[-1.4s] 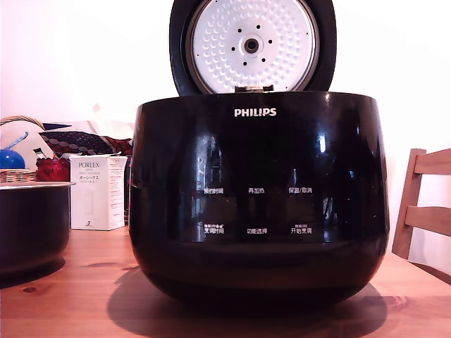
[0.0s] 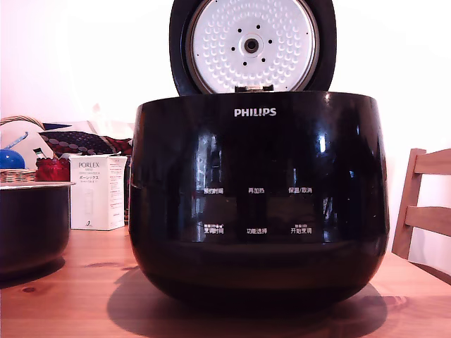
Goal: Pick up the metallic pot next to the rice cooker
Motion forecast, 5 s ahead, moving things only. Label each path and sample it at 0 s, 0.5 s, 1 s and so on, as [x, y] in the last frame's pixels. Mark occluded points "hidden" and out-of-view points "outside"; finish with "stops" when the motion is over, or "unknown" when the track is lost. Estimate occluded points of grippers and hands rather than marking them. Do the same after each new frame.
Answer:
dark metallic pot: [30, 228] [30, 228] [30, 228] [30, 228] [30, 228] [30, 228] [30, 228] [30, 228] [31, 226] [32, 225] [31, 216]

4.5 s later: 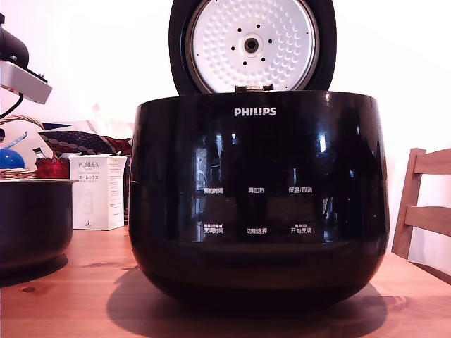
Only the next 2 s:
dark metallic pot: [32, 225] [31, 216] [31, 190] [31, 159] [30, 128]

